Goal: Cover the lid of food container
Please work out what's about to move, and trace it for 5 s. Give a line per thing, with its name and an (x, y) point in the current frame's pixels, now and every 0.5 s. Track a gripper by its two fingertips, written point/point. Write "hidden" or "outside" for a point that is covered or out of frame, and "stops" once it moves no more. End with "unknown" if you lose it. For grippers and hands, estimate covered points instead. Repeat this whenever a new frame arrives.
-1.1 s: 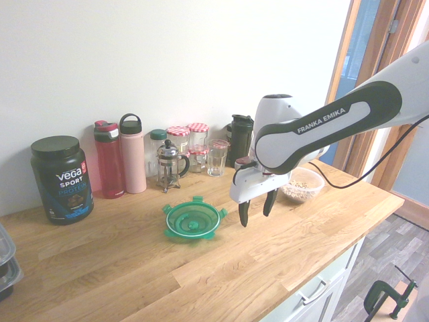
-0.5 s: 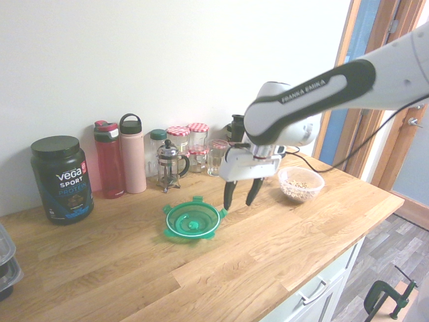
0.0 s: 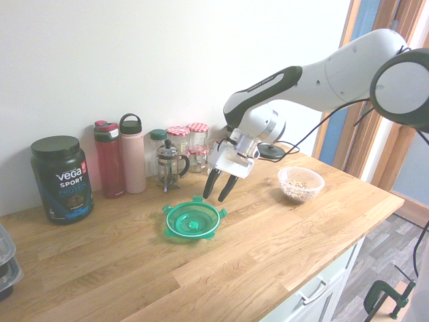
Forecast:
green plastic lid: (193, 220) (193, 220) (193, 220) (189, 223) (185, 225) (185, 213) (210, 183) (252, 154) (286, 140) (304, 141) (310, 149)
robot gripper: (204, 198)/(220, 201) (200, 204)/(216, 207) (199, 209)/(216, 211) (194, 214)/(210, 213) (195, 218)/(203, 217) (198, 207)/(202, 206) (222, 174)/(226, 173) (260, 141)/(264, 138) (290, 125)/(293, 122) (299, 128)/(301, 125) (300, 138)/(302, 135)

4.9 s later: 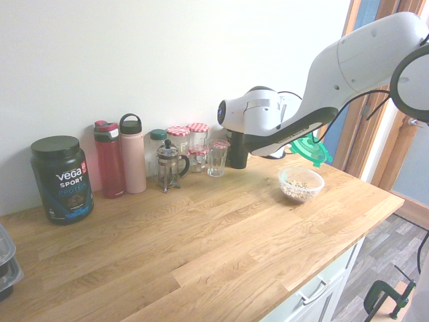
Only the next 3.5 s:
green plastic lid: (310, 148) (310, 155) (308, 159) (312, 160) (312, 161) (312, 167) (302, 176) (299, 183)
clear food container with cereal: (300, 184) (300, 184) (300, 185) (300, 185) (299, 186) (299, 189) (298, 193) (298, 193)
robot gripper: (300, 137)/(302, 134) (300, 144)/(301, 141) (298, 149)/(299, 146) (302, 151)/(304, 148) (302, 152)/(304, 148) (300, 162)/(303, 156) (285, 180)/(295, 164) (268, 189)/(281, 171)

